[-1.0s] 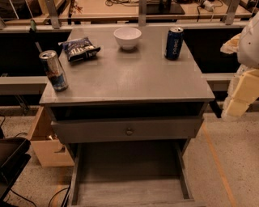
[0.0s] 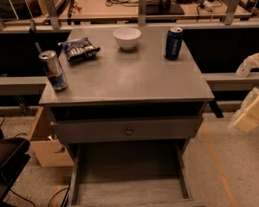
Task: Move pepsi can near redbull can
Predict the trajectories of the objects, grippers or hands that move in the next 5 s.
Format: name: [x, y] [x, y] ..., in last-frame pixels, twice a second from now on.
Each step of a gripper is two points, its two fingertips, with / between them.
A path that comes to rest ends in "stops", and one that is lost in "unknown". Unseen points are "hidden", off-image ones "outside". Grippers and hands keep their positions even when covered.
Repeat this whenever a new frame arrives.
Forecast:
robot gripper with yellow fingers: [232, 131]/[232, 121] [220, 111]/[220, 103] [207, 91]/[208, 86] [204, 81]/[205, 77] [192, 70]/[193, 66] [178, 57]/[180, 53] [170, 48]/[174, 44] [165, 41]/[170, 37] [161, 35]/[169, 31] [166, 31]/[174, 27] [166, 31]/[174, 27]

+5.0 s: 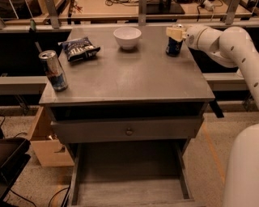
blue pepsi can: [175, 40] [174, 38] [173, 37] [172, 36] [156, 40] [134, 47] [115, 56] [102, 67] [92, 75] [86, 77] [85, 77]
robot gripper with yellow fingers: [166, 31]/[174, 27] [165, 30]/[173, 25] [164, 28]/[171, 23] [163, 26]/[171, 20] [147, 31]/[155, 23] [124, 39]/[132, 30] [102, 50]/[112, 38] [88, 61]/[98, 47] [77, 70]/[87, 55] [71, 73]/[81, 57] [70, 73]/[80, 58]

